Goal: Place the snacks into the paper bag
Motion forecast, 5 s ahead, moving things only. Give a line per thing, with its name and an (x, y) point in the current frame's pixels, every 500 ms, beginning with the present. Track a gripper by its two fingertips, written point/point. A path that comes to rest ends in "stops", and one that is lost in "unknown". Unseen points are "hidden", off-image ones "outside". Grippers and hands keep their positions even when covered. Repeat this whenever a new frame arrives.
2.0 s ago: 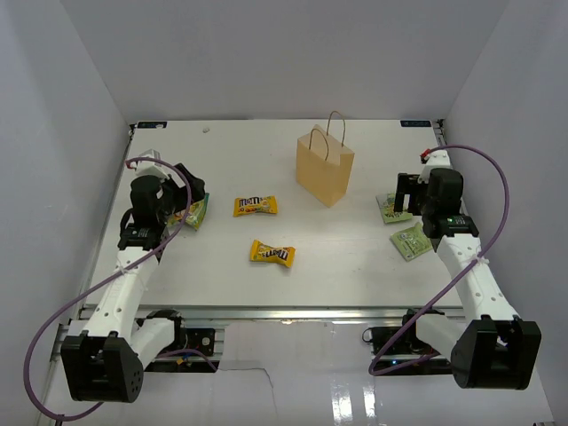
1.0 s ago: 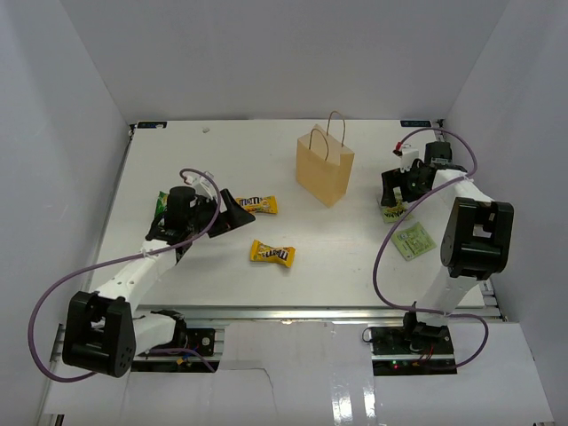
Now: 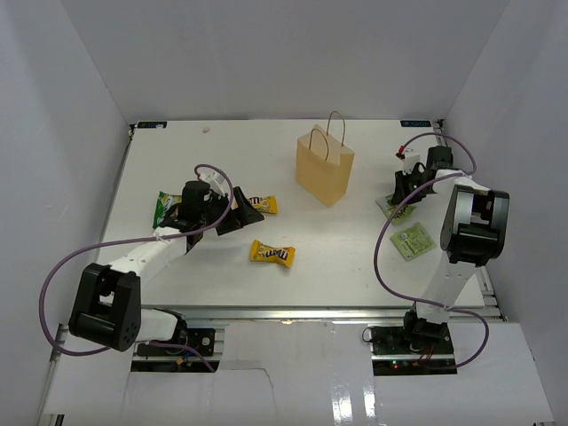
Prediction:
light green snack packet: (396, 208) (398, 205) (394, 175) (345, 145) (334, 127) (331, 105) (318, 114) hidden hidden hidden hidden
yellow M&M's packet: (256, 206) (256, 206) (256, 206) (256, 206) (256, 206) (256, 206) (256, 206) (256, 206) (256, 205) (260, 193) (267, 167)
robot's left gripper: (243, 224)/(263, 217) (245, 225)/(264, 218) (244, 218)/(264, 211) (243, 218)/(263, 210) (242, 216)/(262, 208) (242, 217)/(262, 209) (241, 217)/(261, 209) (241, 210)/(258, 197) (247, 215)/(259, 193) (251, 207)/(253, 202) (256, 177)/(259, 174)
robot's right gripper: (393, 202)/(396, 201) (394, 200)/(394, 200) (394, 167)/(394, 167) (348, 135)/(348, 135) (339, 118)/(339, 117) (337, 94)/(337, 94) (322, 105)/(327, 103) (309, 120)/(327, 111) (347, 190)/(364, 172) (361, 205)/(378, 191) (362, 206)/(378, 192)

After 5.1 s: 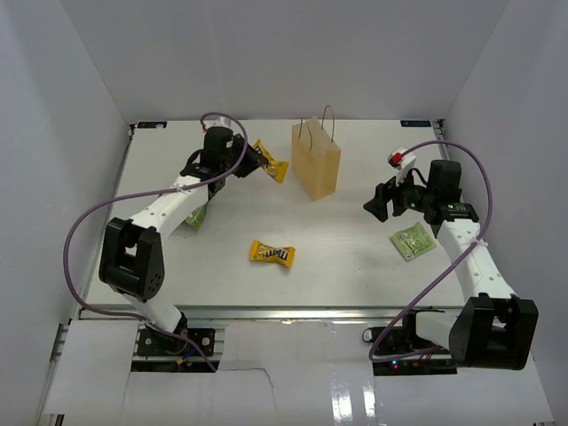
yellow M&M's packet: (268, 162) (302, 84) (316, 106) (315, 122) (314, 140) hidden hidden hidden hidden hidden hidden
yellow M&M's packet: (272, 254) (272, 254) (272, 254) (272, 254) (272, 254) (272, 254) (272, 254) (273, 253) (280, 241) (302, 187) (327, 100)
robot's left gripper: (264, 162)/(267, 160) (299, 82)/(303, 81) (311, 105)/(315, 105) (308, 115)/(312, 115) (301, 113)/(318, 114) (276, 101)/(303, 104) (214, 165)/(242, 161) (198, 178)/(226, 169) (201, 177)/(229, 169) (202, 181)/(229, 172) (205, 180)/(232, 171)
robot's right gripper: (364, 205)/(381, 191) (364, 207)/(381, 194) (364, 211)/(381, 198) (364, 212)/(380, 199) (363, 213)/(380, 199) (333, 259)/(332, 234) (267, 260)/(266, 234) (265, 262)/(265, 244) (268, 254)/(268, 250) (294, 189)/(294, 185) (321, 93)/(324, 89)

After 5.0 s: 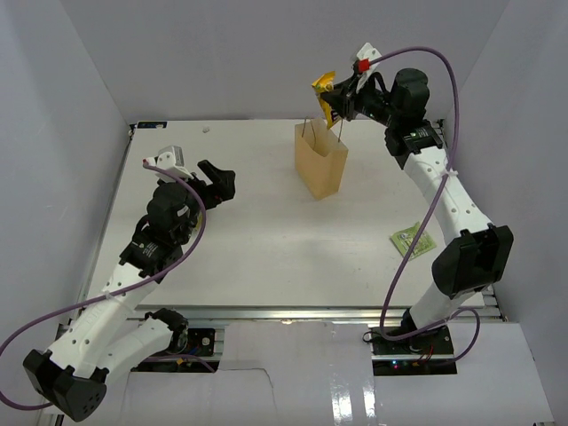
yellow M&M's packet: (328, 99) (322, 107) (320, 116) hidden hidden hidden hidden hidden hidden hidden hidden
light green snack packet: (413, 241) (413, 241) (413, 241) (413, 241) (413, 241) (413, 241) (414, 239) (412, 232) (389, 216) (337, 139) (315, 108)
robot's left gripper: (205, 180)/(232, 171) (208, 181)/(234, 173) (210, 182)/(236, 174) (210, 184)/(237, 175) (216, 199)/(242, 191) (226, 207)/(250, 199) (225, 208)/(248, 200) (225, 208)/(248, 200) (225, 209)/(249, 201) (223, 206)/(247, 198) (219, 205)/(243, 196)
robot's right gripper: (321, 94)/(324, 90) (317, 100)/(321, 98) (315, 111)/(323, 105) (310, 124)/(327, 108) (368, 225)/(388, 211) (405, 246)/(430, 237) (405, 245)/(425, 235) (408, 239)/(414, 235) (389, 224)/(392, 221) (336, 138)/(339, 133) (312, 113)/(314, 110)

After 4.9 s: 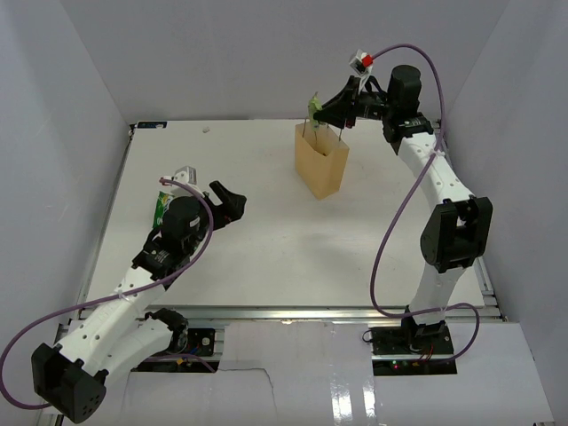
light green snack packet: (315, 112) (314, 99) (324, 106) (322, 117) hidden hidden hidden hidden hidden hidden hidden
green and yellow Fox's candy bag: (181, 211) (181, 211) (181, 211) (181, 211) (181, 211) (181, 211) (181, 211) (181, 211) (194, 193) (217, 160) (265, 110)
robot's left gripper: (219, 206)/(244, 197) (220, 204)/(244, 195) (220, 204)/(245, 195) (220, 204)/(245, 195) (220, 204)/(245, 195) (221, 205)/(245, 195) (188, 221)/(202, 197) (179, 237)/(183, 214) (179, 217)/(179, 215) (198, 171)/(199, 170) (264, 112)/(265, 112)
robot's right gripper: (314, 114)/(316, 110) (314, 101)/(315, 97) (323, 110)/(325, 106) (321, 124)/(324, 117) (319, 132)/(325, 120) (319, 133)/(325, 119) (350, 166)/(360, 148) (359, 211)/(369, 196) stops

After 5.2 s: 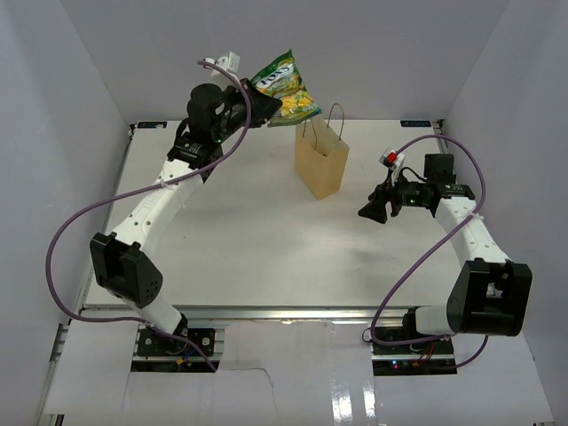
green and yellow Fox's candy bag: (284, 91) (305, 77) (324, 88) (319, 85) (325, 98) (323, 95) (322, 115) (325, 120) (331, 110) (338, 86) (325, 105)
robot's left gripper: (278, 101)/(279, 101) (302, 87)/(304, 87) (316, 97)/(317, 97) (308, 94)/(310, 95) (314, 105)/(316, 105) (317, 105)/(318, 106) (315, 125)/(316, 126) (316, 129)/(317, 130) (280, 121)/(302, 127) (234, 147)/(258, 147) (228, 154)/(253, 152)
robot's right gripper: (358, 212)/(368, 198) (358, 213)/(368, 199) (359, 213)/(369, 199) (359, 214)/(369, 200) (359, 191)/(367, 175) (353, 120)/(359, 108) (333, 112)/(330, 98) (328, 108)/(327, 105) (337, 98)/(337, 96) (345, 71)/(348, 68) (326, 95)/(330, 93)

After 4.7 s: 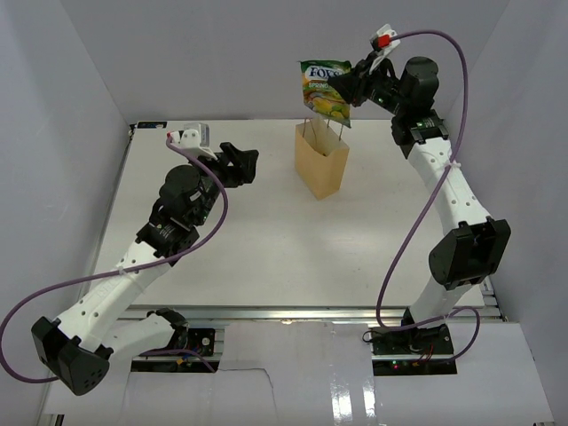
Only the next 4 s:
green and yellow Fox's candy bag: (326, 91) (325, 114) (318, 120) (312, 126) (313, 141) (317, 145) stops
robot's left gripper: (232, 151)/(256, 150) (229, 156)/(253, 154) (229, 158)/(253, 156) (229, 160)/(253, 157) (230, 160)/(253, 157) (234, 162)/(257, 159) (229, 168)/(258, 167) (227, 186)/(256, 185) (227, 187)/(255, 187)
robot's right gripper: (330, 78)/(334, 76) (326, 101)/(329, 99) (317, 115)/(320, 113) (309, 112)/(312, 109) (306, 116)/(312, 108) (307, 118)/(317, 105) (383, 113)/(407, 101) (402, 185)/(429, 180) (409, 178)/(438, 174)

